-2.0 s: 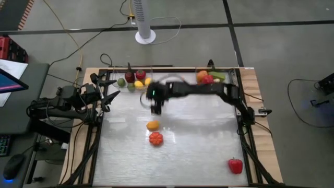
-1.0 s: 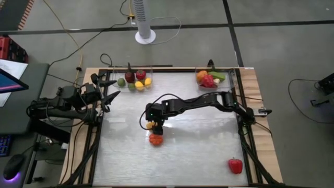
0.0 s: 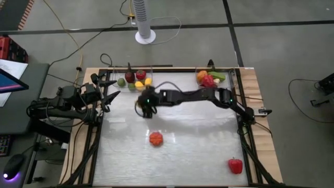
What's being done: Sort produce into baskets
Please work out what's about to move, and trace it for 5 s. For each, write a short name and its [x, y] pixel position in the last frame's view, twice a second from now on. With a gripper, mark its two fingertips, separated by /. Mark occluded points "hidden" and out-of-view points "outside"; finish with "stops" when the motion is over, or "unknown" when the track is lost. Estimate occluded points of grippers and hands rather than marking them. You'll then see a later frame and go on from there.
yellow-orange citrus fruit: [142, 104] [139, 74] [135, 80] [133, 83] stops
small orange pumpkin: [156, 138] [156, 138] [156, 138] [159, 139] [165, 142] hidden hidden hidden hidden [184, 131] hidden
robot's right gripper: [140, 108]/[141, 100] [137, 79]/[141, 72] [141, 91]/[144, 81] [150, 131]/[150, 120] [150, 137]/[152, 125] [155, 146]/[156, 134] [161, 143]/[163, 132] [162, 141]/[165, 131] [171, 113]/[175, 104] [180, 121]/[184, 113] [178, 139]/[181, 126]

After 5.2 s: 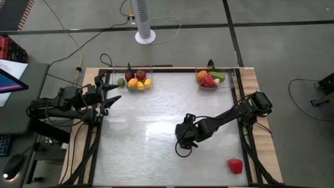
small orange pumpkin: hidden hidden hidden hidden [202, 76] [202, 71] [203, 68] stops
robot's right gripper: [179, 137]/[182, 124] [181, 136]/[184, 124] [181, 131]/[183, 120] [189, 96]/[194, 87] [200, 78]/[207, 69] [203, 78]/[210, 69] [201, 89]/[209, 80] [213, 141]/[222, 132] [223, 162]/[232, 153] [235, 170]/[242, 161] [236, 172]/[244, 164]

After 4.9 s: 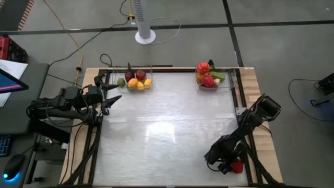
red bell pepper: [235, 166] [235, 166] [235, 166] [234, 163] [231, 156] [229, 150] stops
robot's right gripper: [237, 172]/[245, 164] [235, 170]/[243, 162] [235, 170]/[242, 162] [236, 170]/[243, 162] [234, 160]/[239, 151] [225, 147]/[230, 139] [224, 145]/[229, 138] [224, 143]/[228, 138] [223, 141]/[226, 139] [225, 144]/[232, 139] [227, 143]/[231, 140]

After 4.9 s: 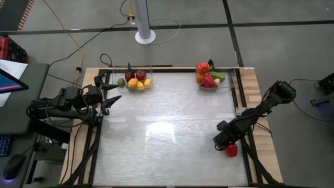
red bell pepper: [231, 149] [231, 149] [230, 147] [219, 130] [214, 125] hidden hidden hidden hidden hidden hidden
robot's right gripper: [227, 142]/[232, 139] [228, 143]/[229, 142] [228, 142]/[228, 142] [225, 129]/[225, 129] [218, 122]/[220, 120] [210, 124]/[217, 117] [213, 121]/[214, 121] [212, 122]/[214, 120] [210, 125]/[217, 118] [212, 124]/[218, 119] [213, 122]/[216, 119]

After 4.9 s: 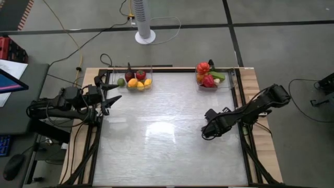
robot's left gripper: [119, 86]/[122, 96] [119, 86]/[122, 96] [119, 86]/[122, 96] [119, 86]/[122, 95] [119, 86]/[122, 95] [118, 84]/[121, 94] [114, 87]/[116, 97] [120, 101]/[119, 111] [126, 108]/[124, 117] [130, 107]/[129, 116] [131, 108]/[130, 117]
robot's right gripper: [213, 122]/[216, 119] [214, 113]/[218, 110] [213, 92]/[217, 88] [220, 79]/[224, 76] [220, 83]/[229, 78] [204, 94]/[209, 89] [208, 98]/[214, 93] [207, 103]/[210, 97] stops

